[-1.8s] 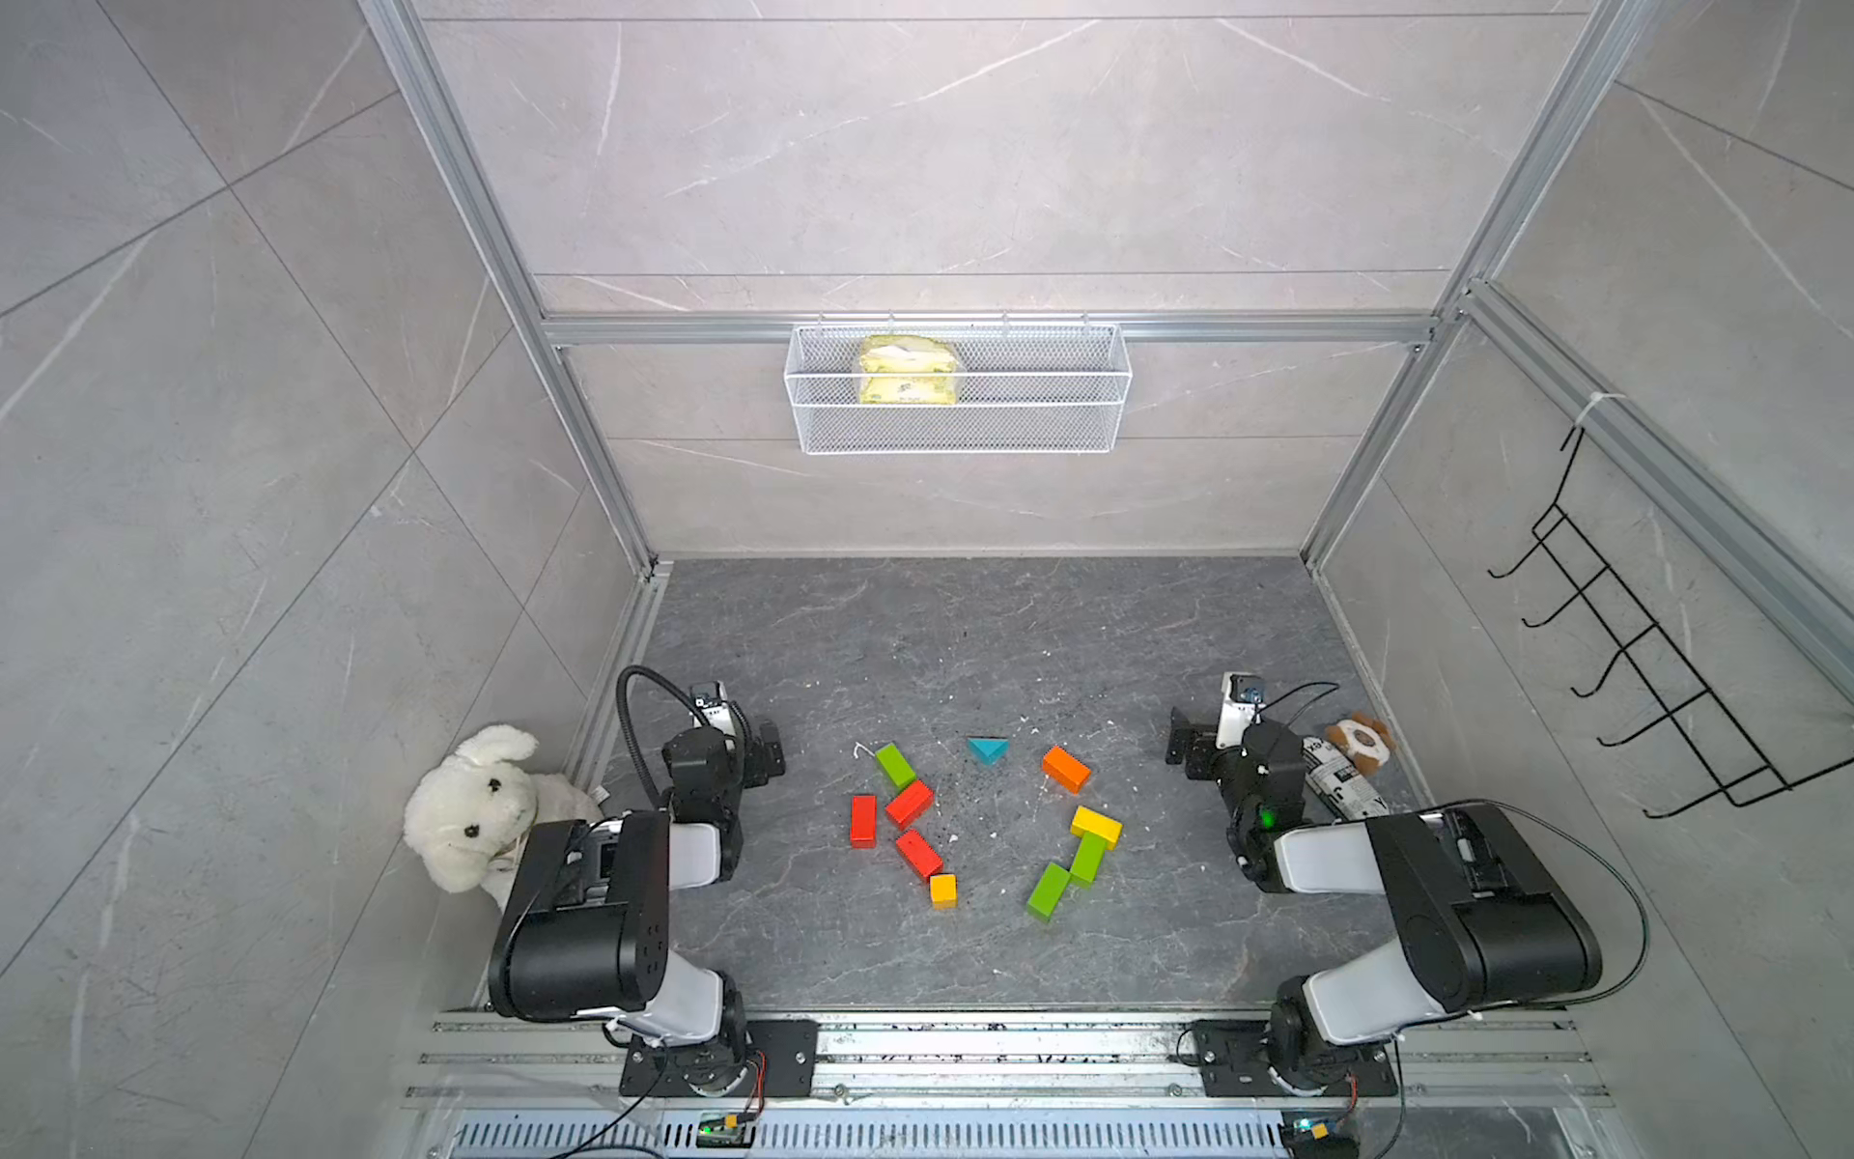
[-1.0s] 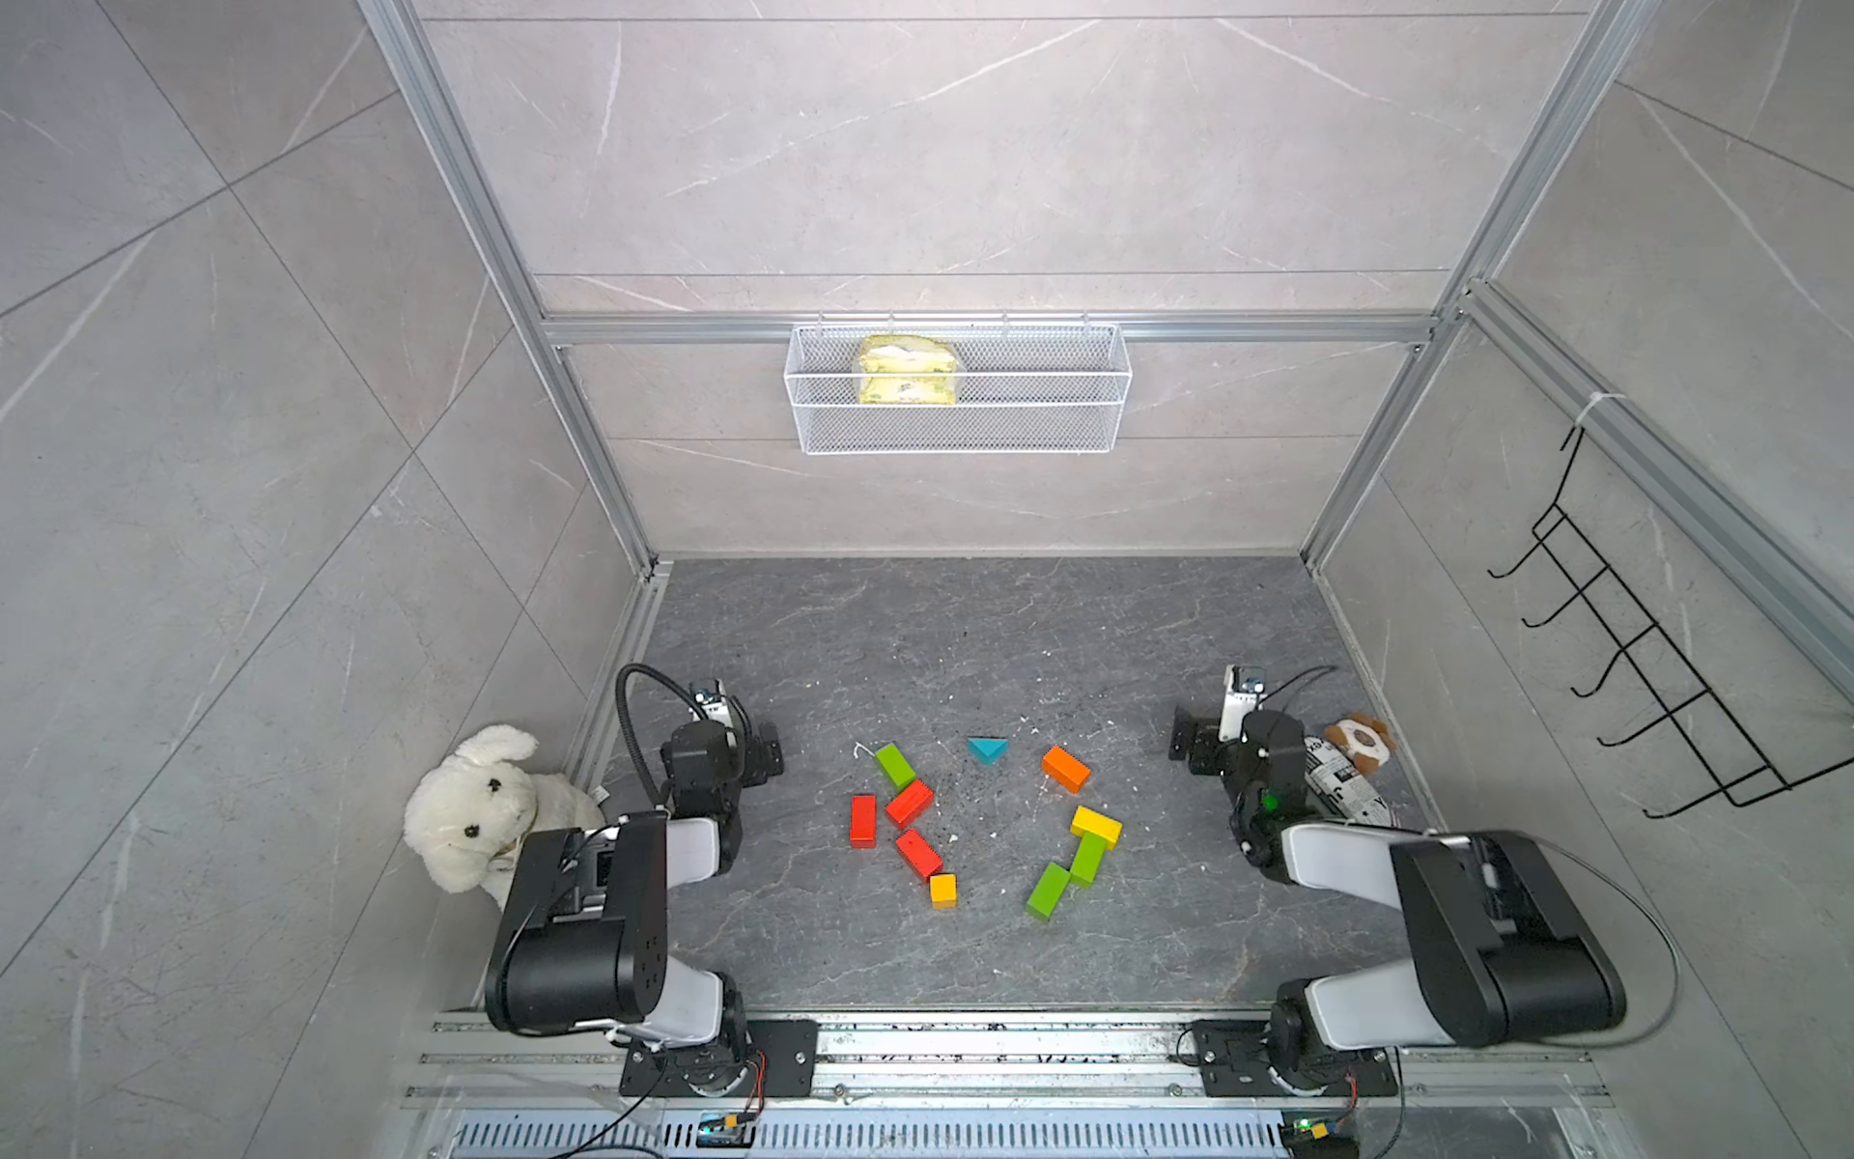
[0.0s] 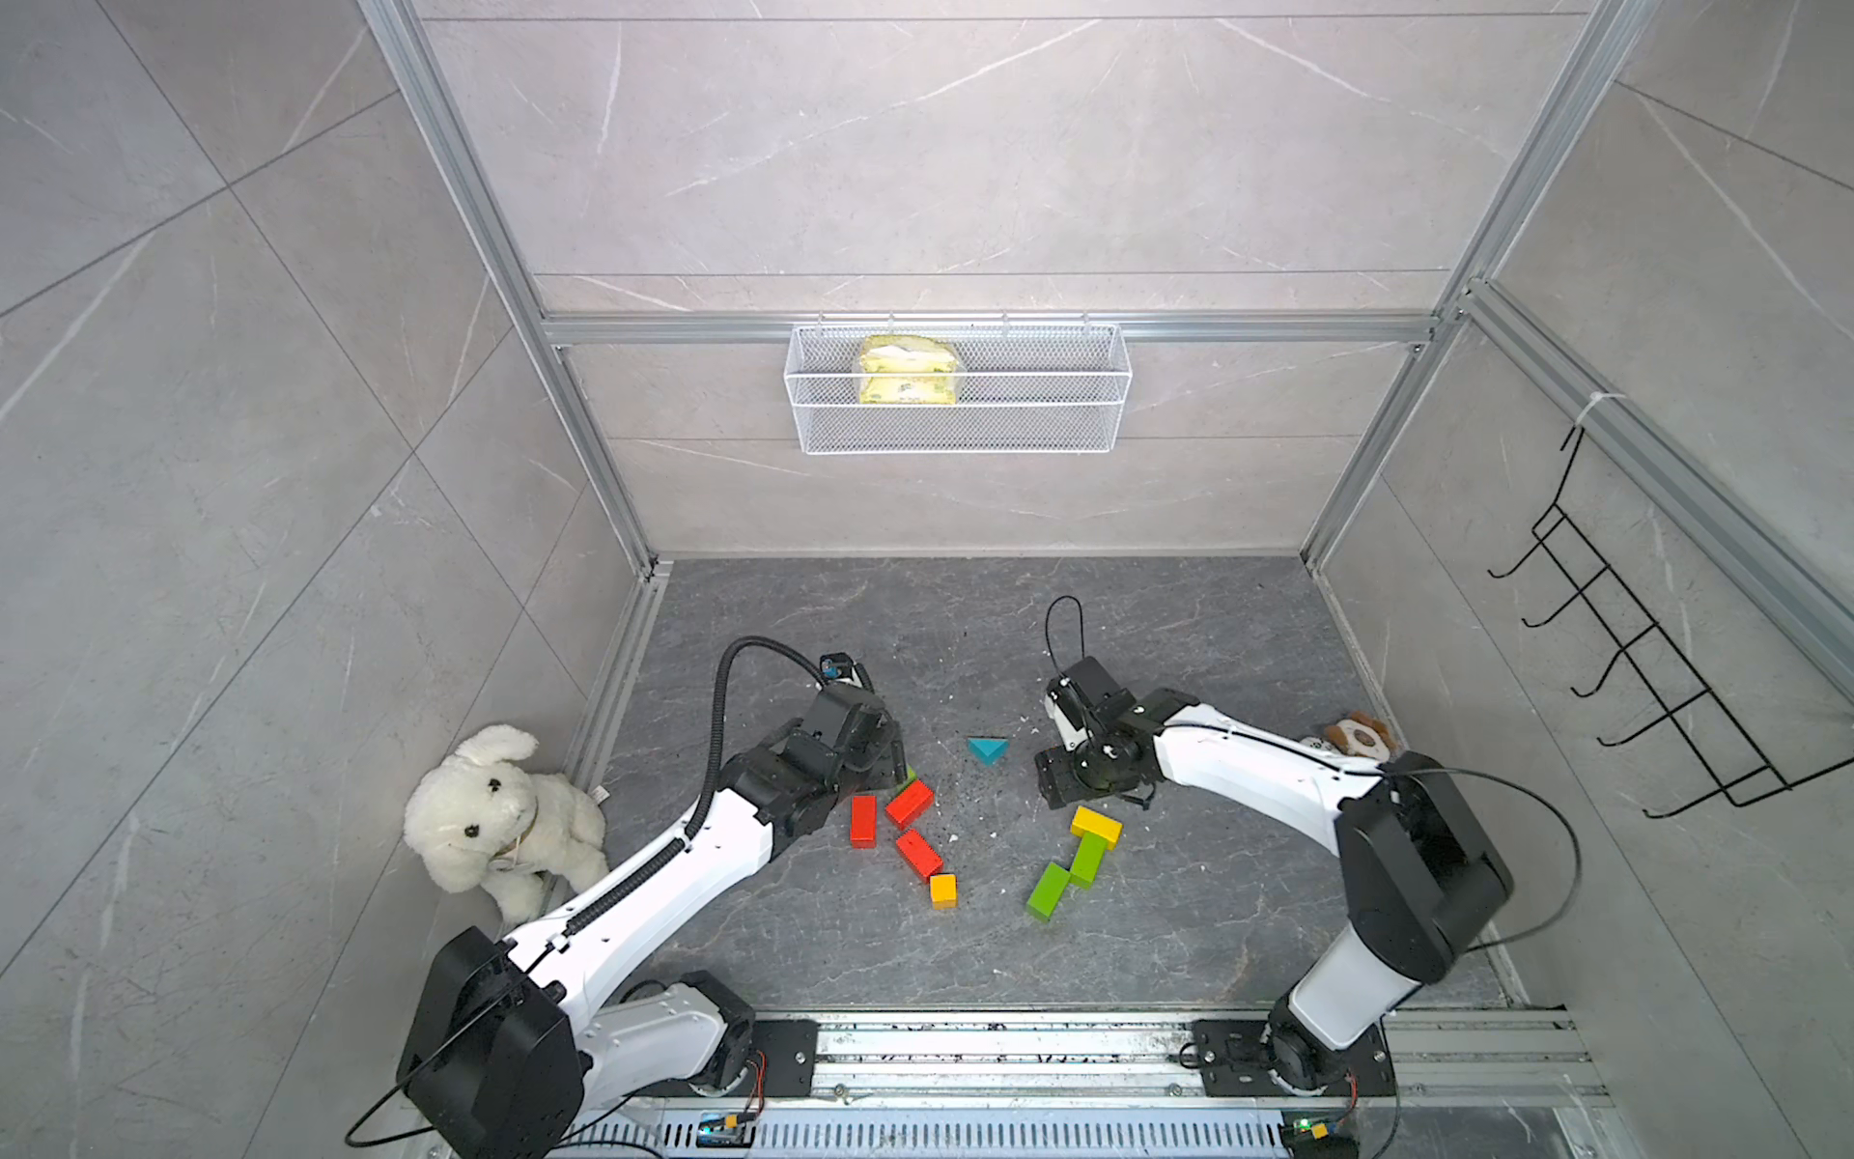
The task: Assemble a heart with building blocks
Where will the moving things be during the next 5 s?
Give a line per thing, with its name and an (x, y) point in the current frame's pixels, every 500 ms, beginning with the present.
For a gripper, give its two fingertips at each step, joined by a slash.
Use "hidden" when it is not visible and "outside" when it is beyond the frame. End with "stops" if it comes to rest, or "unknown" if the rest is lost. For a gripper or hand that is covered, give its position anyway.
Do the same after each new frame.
orange rectangular block: hidden (1063, 771) (1061, 766) (1052, 763) (1049, 762) (1039, 759) (1031, 756) stops
robot's right gripper: (1042, 790)/(1087, 779) (1040, 775)/(1076, 762) (1054, 775)/(1073, 773) (1039, 759)/(1074, 762) (1040, 762)/(1065, 764) (1034, 761)/(1052, 763) (1021, 759)/(1049, 762) (1042, 763)/(1062, 759) (1052, 777)/(1071, 773) (1032, 773)/(1051, 768) (1024, 773)/(1043, 768)

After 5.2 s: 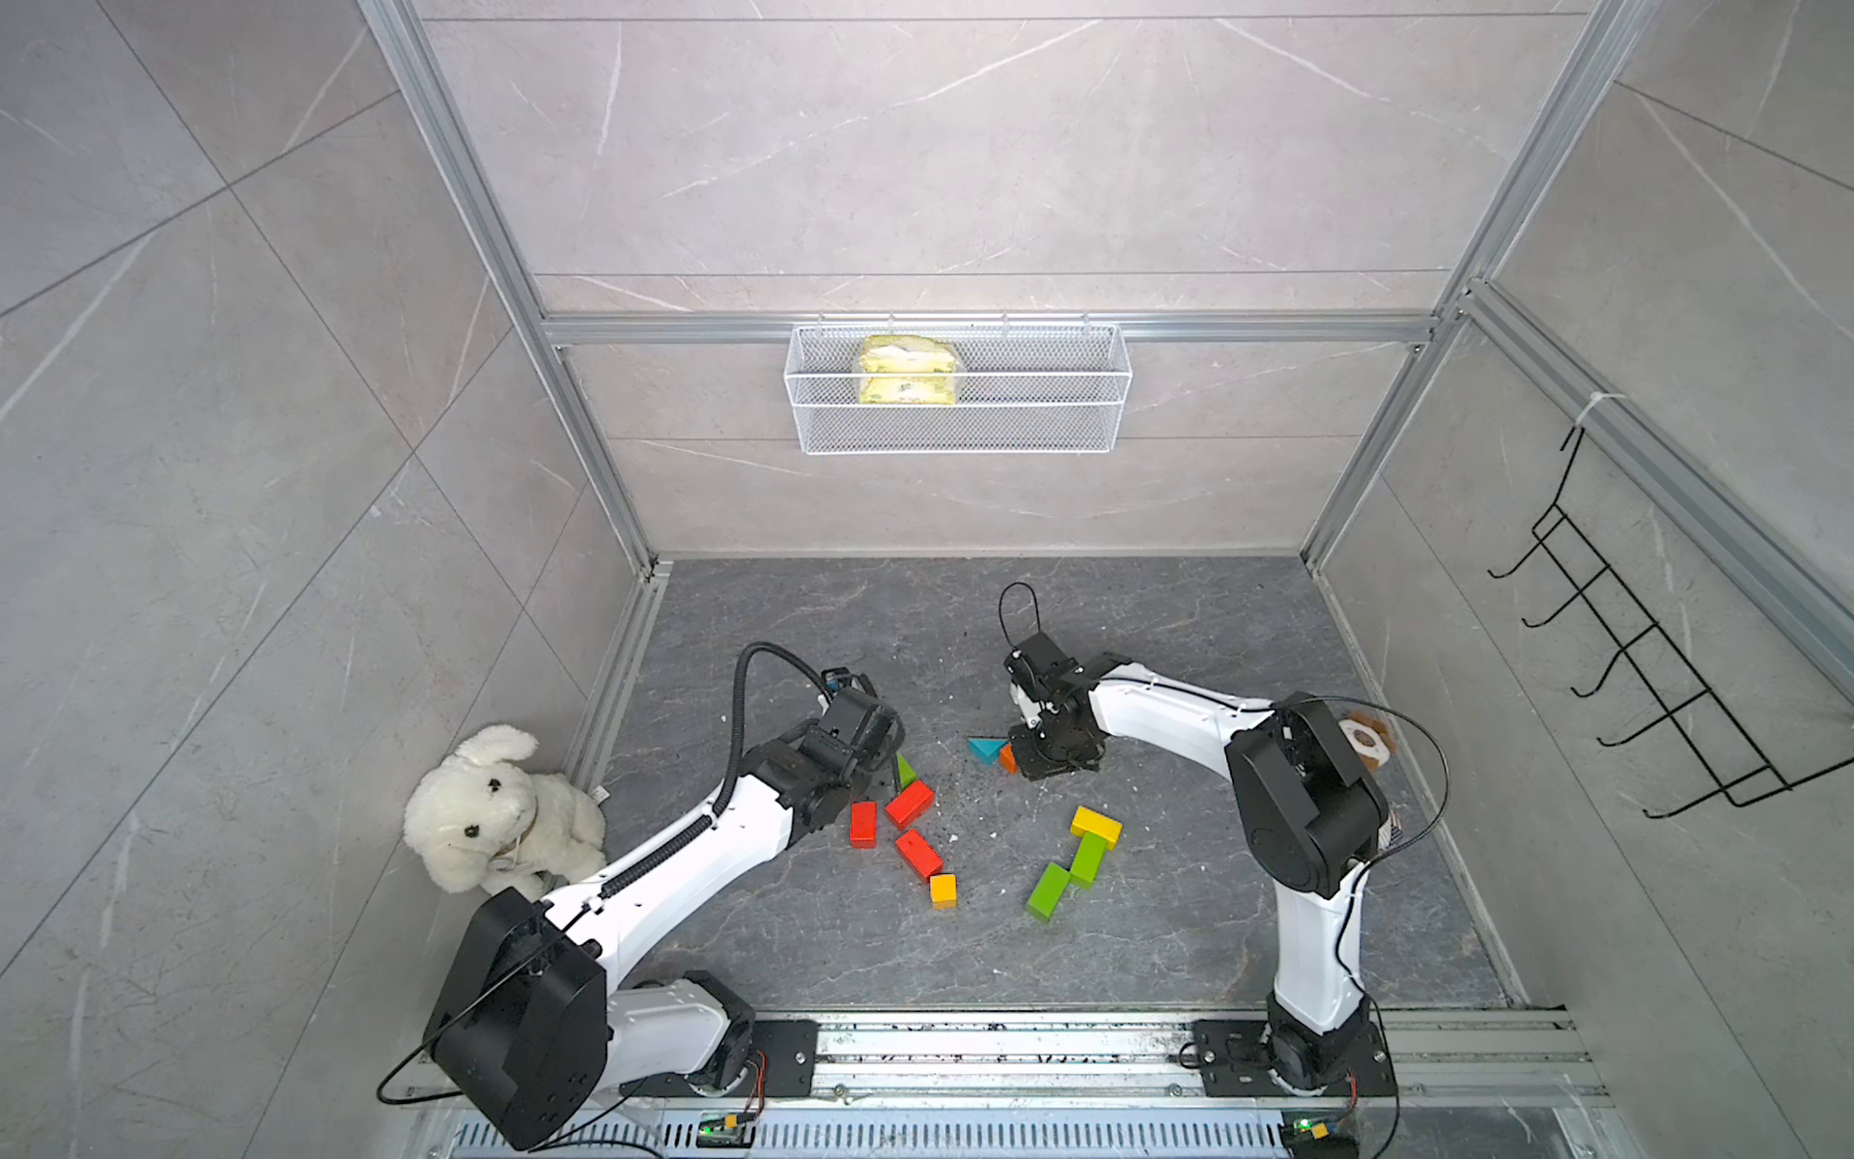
green rectangular block: (895, 765) hidden (895, 765) (906, 761) (922, 758) (933, 756) (939, 754) (945, 753) (957, 752) stops
robot's left gripper: (842, 768)/(887, 761) (852, 784)/(902, 776) (873, 765)/(913, 754) (903, 759)/(921, 752) (903, 768)/(927, 758) (933, 759)/(952, 749) (926, 766)/(957, 748) (905, 771)/(927, 761) (928, 770)/(947, 762) (932, 785)/(958, 771) (934, 793)/(965, 778)
robot's right gripper: (1024, 772)/(1043, 767) (1038, 781)/(1064, 774) (1064, 797)/(1094, 790) (1079, 791)/(1105, 786) (1086, 792)/(1113, 787) stops

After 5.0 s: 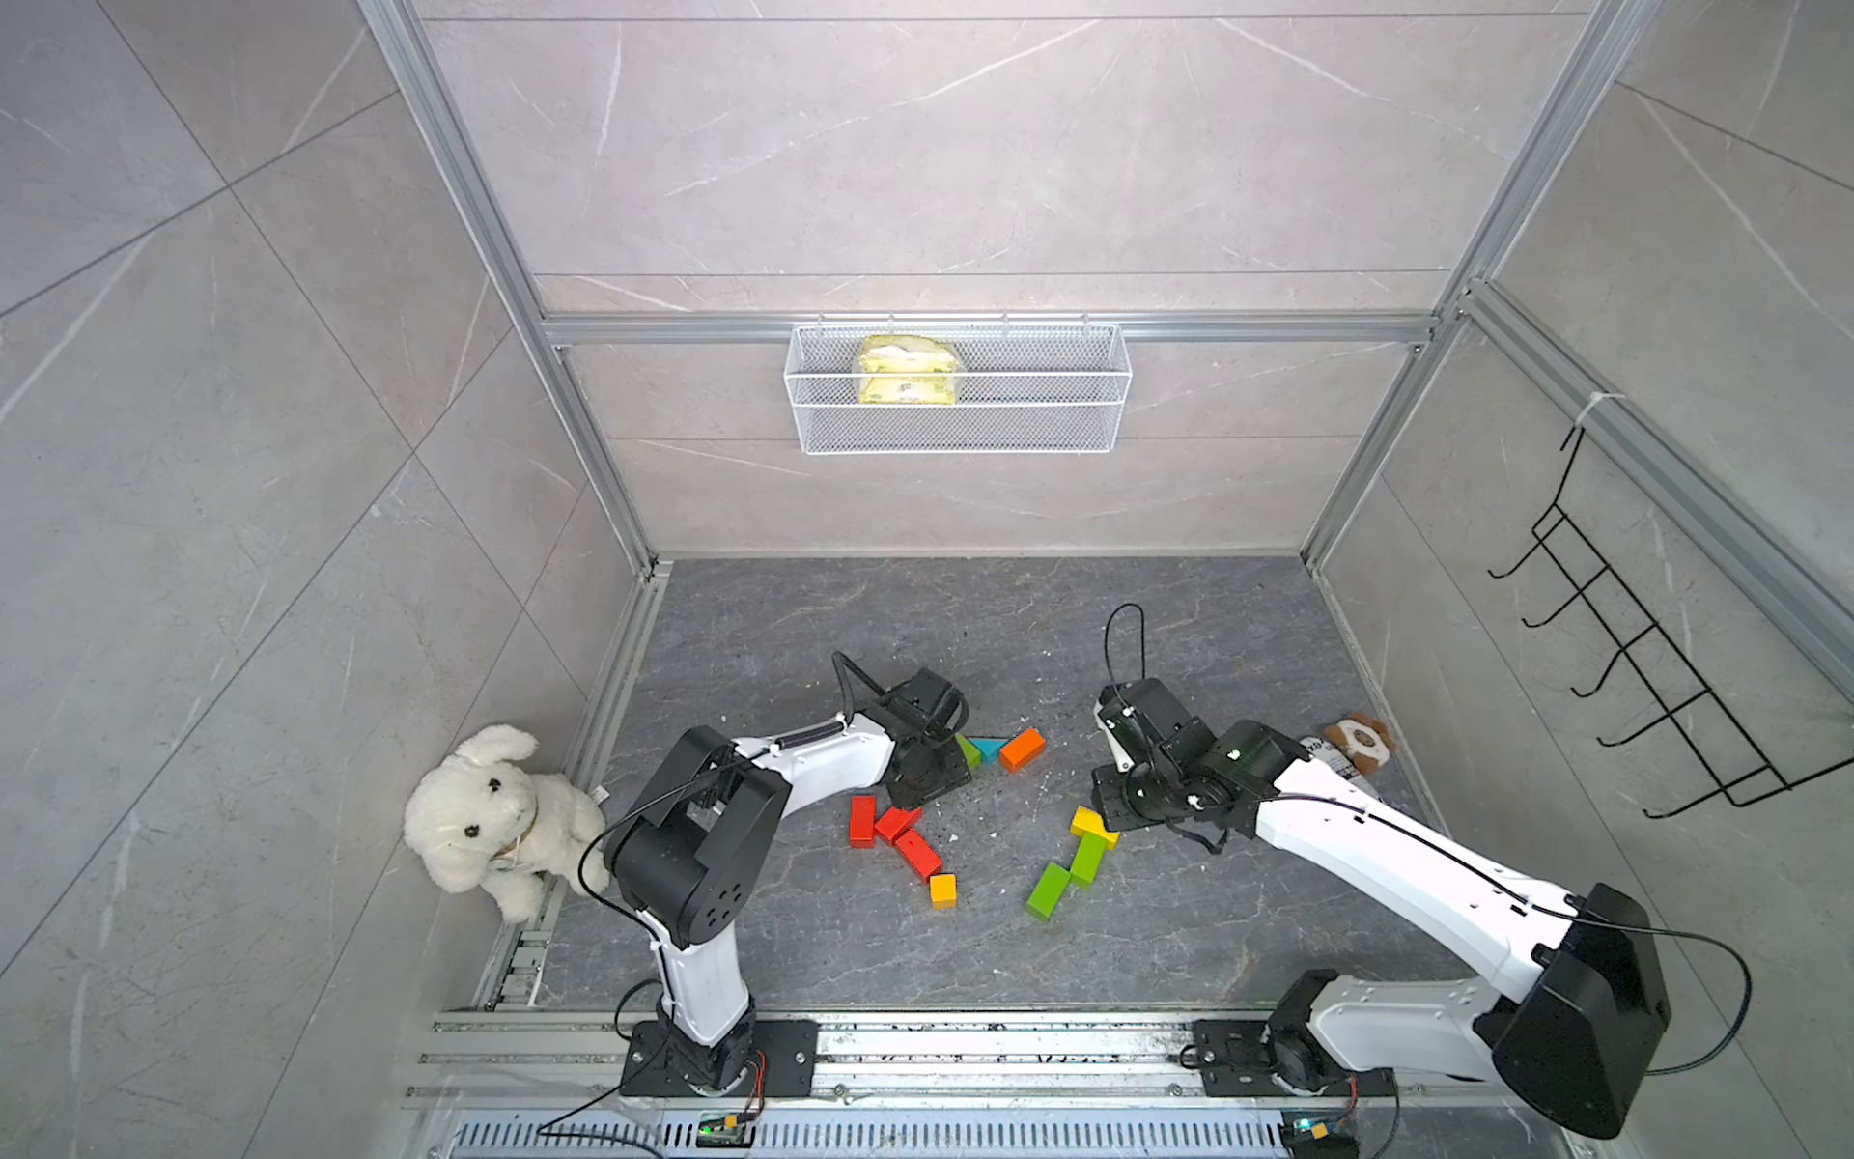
yellow rectangular block: (1095, 826) (1095, 826) (1095, 826) hidden hidden (1098, 823) hidden hidden (1060, 779) hidden hidden
robot's left gripper: (934, 793)/(965, 778) (939, 788)/(975, 773) (932, 782)/(968, 770) (934, 783)/(964, 773) (929, 783)/(956, 773) (918, 782)/(947, 771) (912, 794)/(941, 783) (905, 799)/(933, 788) stops
robot's right gripper: (1093, 803)/(1119, 798) (1096, 808)/(1122, 803) (1096, 807)/(1122, 803) (1096, 809)/(1122, 804) (1082, 842)/(1125, 831) (1090, 833)/(1126, 826) (1080, 817)/(1099, 812) (1055, 807)/(1083, 798) (1065, 803)/(1097, 799) (1057, 795)/(1080, 794) (1048, 788)/(1077, 787)

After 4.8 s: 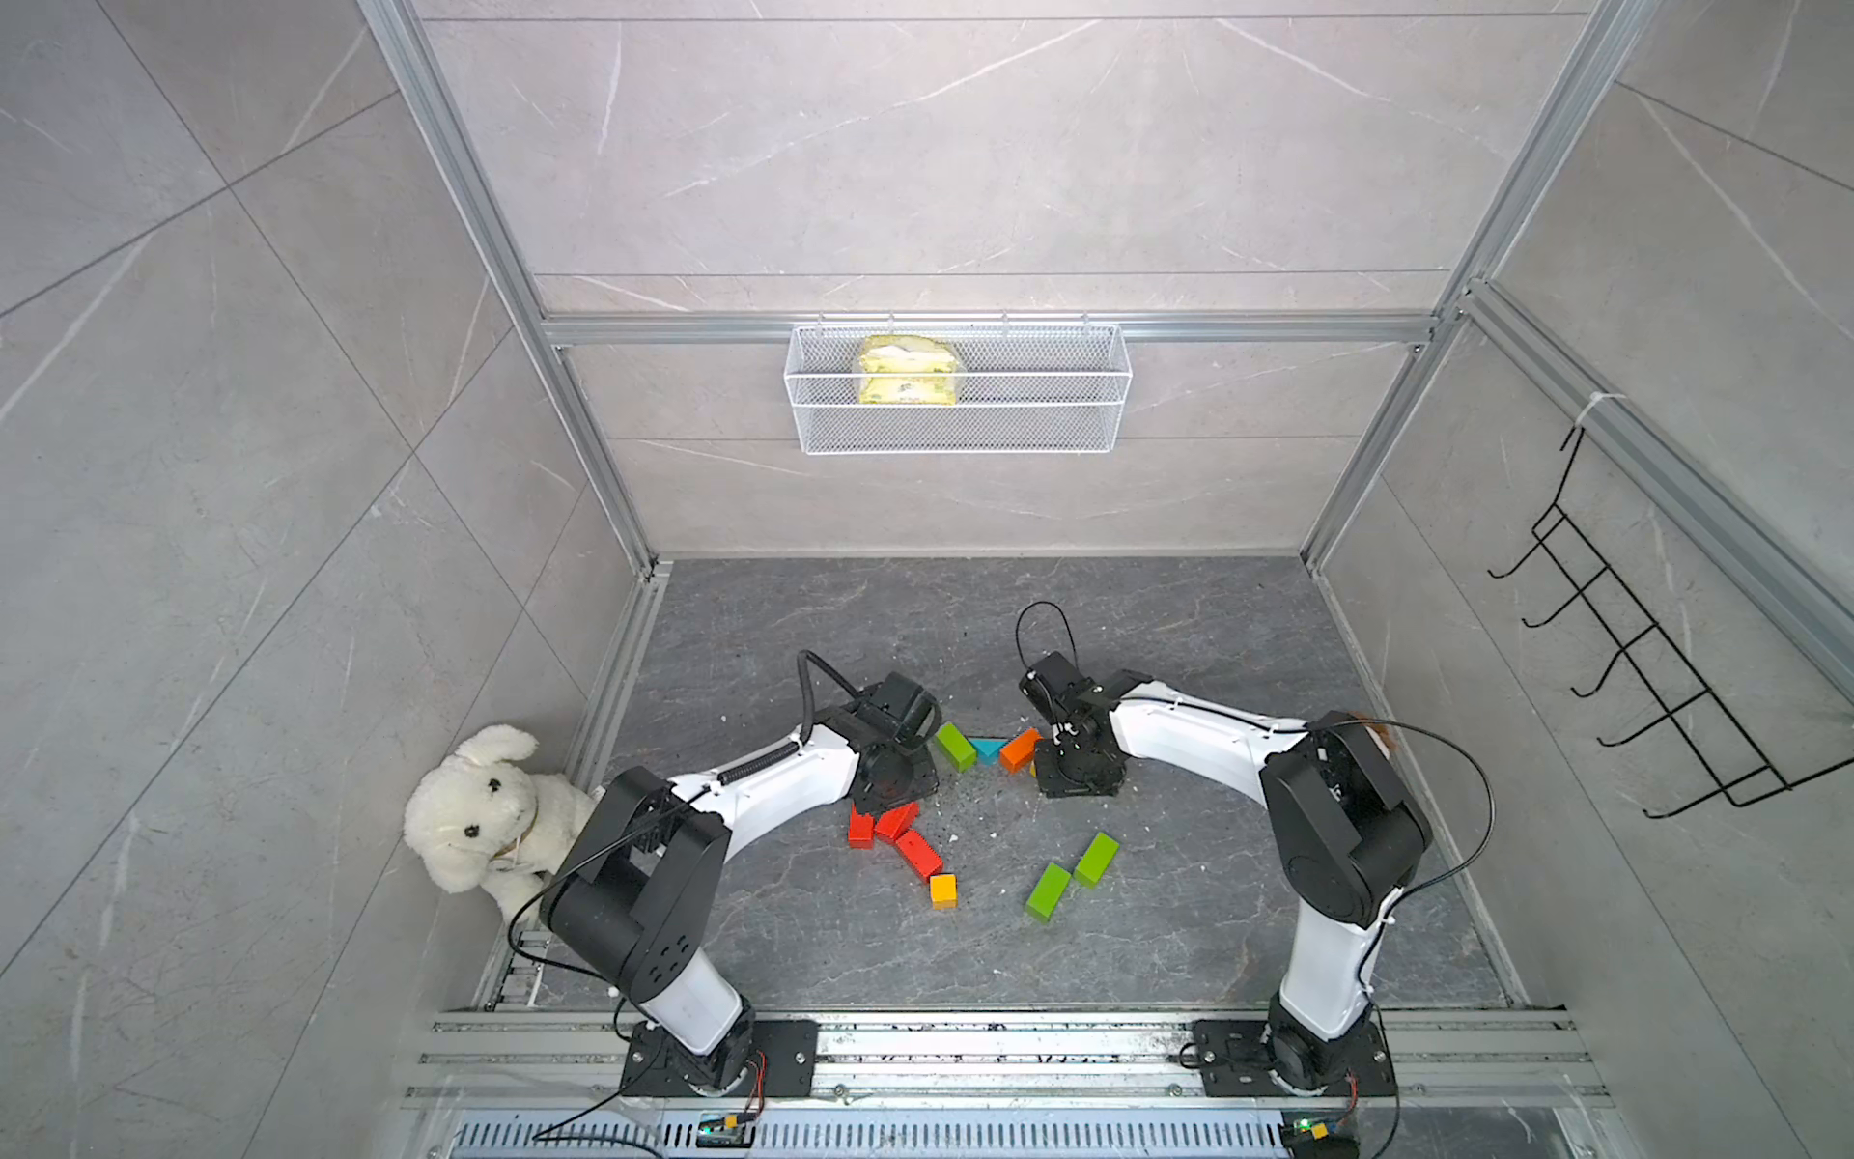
red rectangular block: (898, 820) (898, 820) (896, 820) (895, 820) (895, 820) (898, 820) (900, 828) (898, 840) (908, 820) (926, 788) (928, 789)
robot's left gripper: (896, 793)/(925, 782) (895, 793)/(924, 782) (893, 794)/(923, 782) (890, 795)/(921, 783) (865, 791)/(911, 777) (883, 797)/(923, 792) (895, 815)/(928, 816) (888, 829)/(926, 834) (891, 831)/(911, 834) (920, 779)/(946, 789) (916, 789)/(934, 797)
robot's right gripper: (1051, 789)/(1075, 788) (1048, 786)/(1075, 786) (1047, 783)/(1073, 783) (1043, 784)/(1069, 785) (1049, 785)/(1086, 786) (1088, 803)/(1124, 803) (1092, 802)/(1126, 802) (1095, 803)/(1133, 803) stops

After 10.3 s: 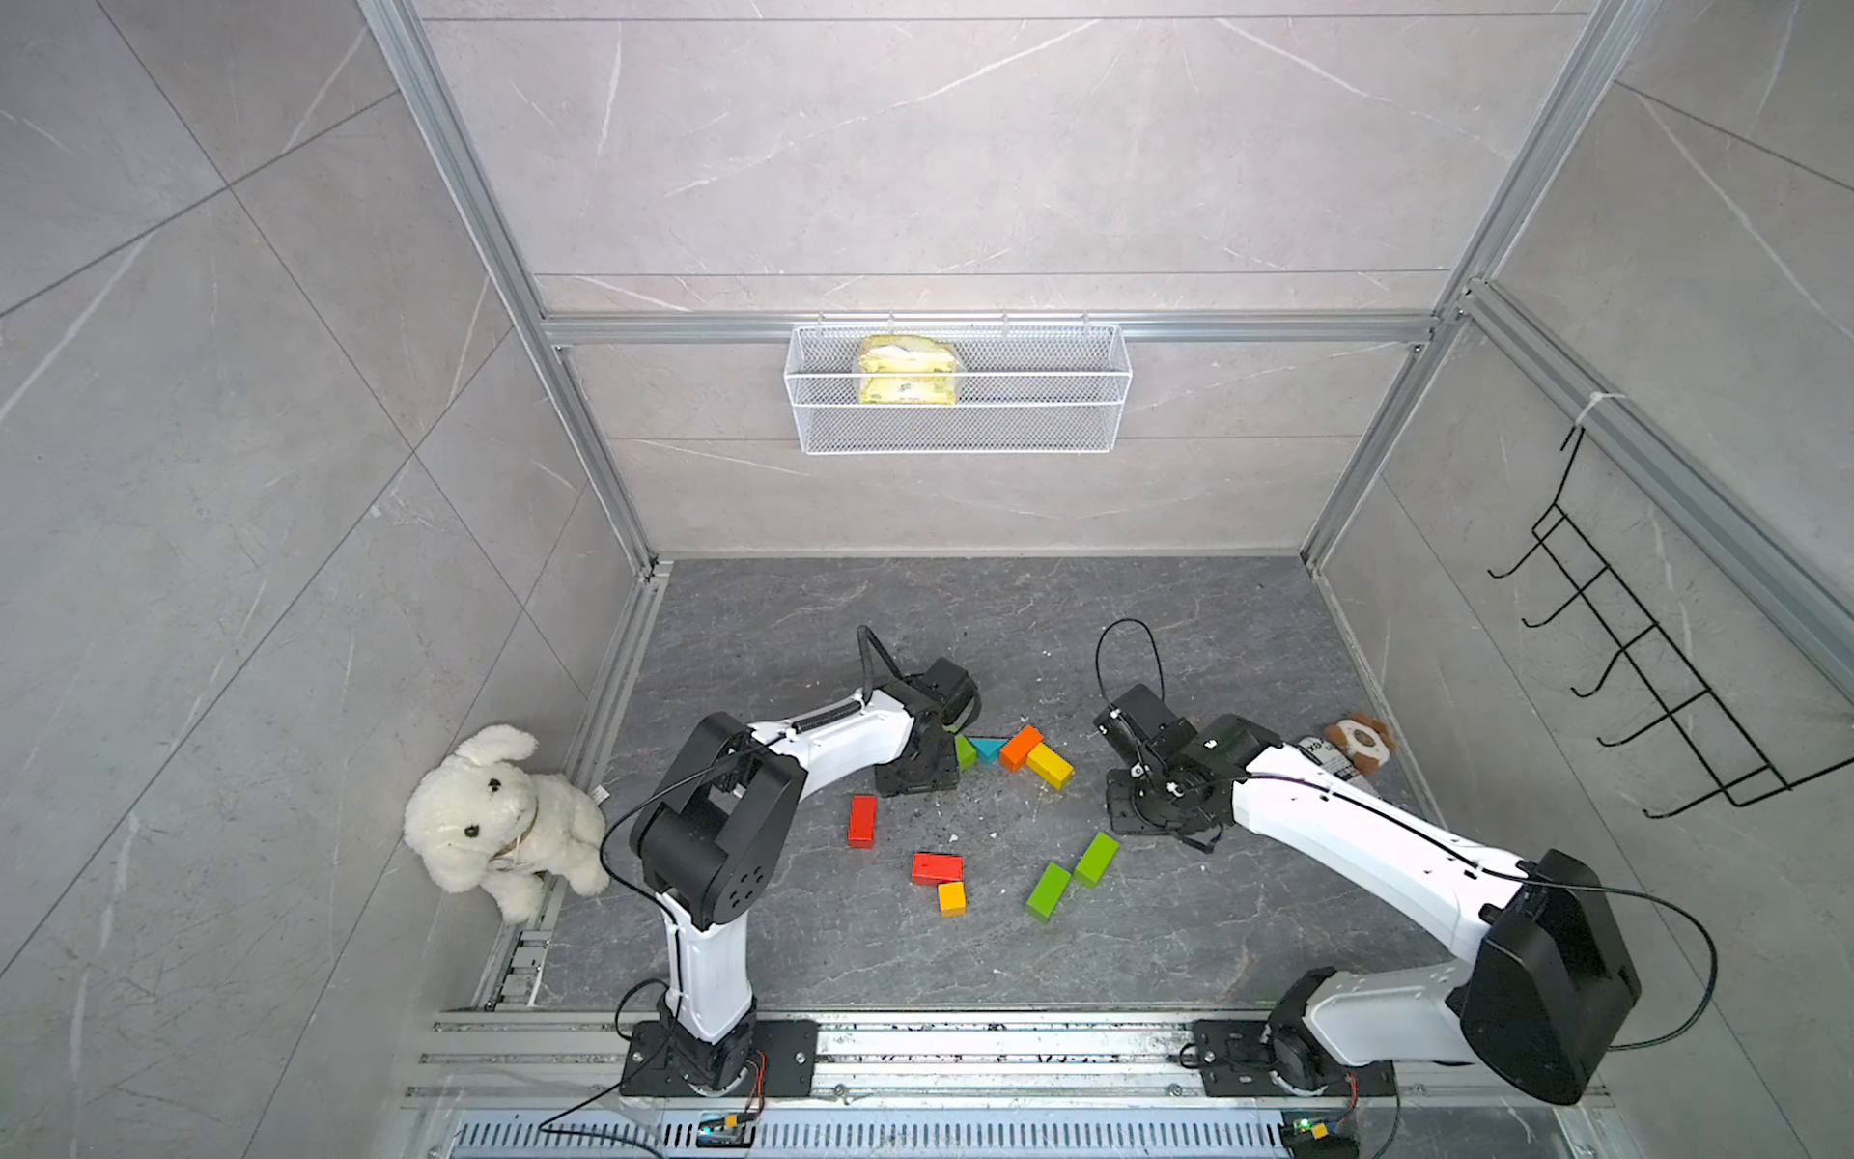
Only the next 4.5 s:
robot's left gripper: (903, 785)/(939, 780) (907, 785)/(941, 780) (911, 781)/(944, 776) (891, 779)/(932, 773) (822, 784)/(867, 769) (823, 785)/(867, 771) (821, 794)/(861, 779) stops
robot's right gripper: (1117, 814)/(1149, 814) (1119, 818)/(1151, 818) (1119, 819)/(1150, 819) (1096, 837)/(1133, 833) (1023, 907)/(1072, 896) (1029, 896)/(1060, 890) (940, 846)/(957, 836) (926, 850)/(951, 833) (942, 825)/(959, 815) (931, 824)/(950, 813)

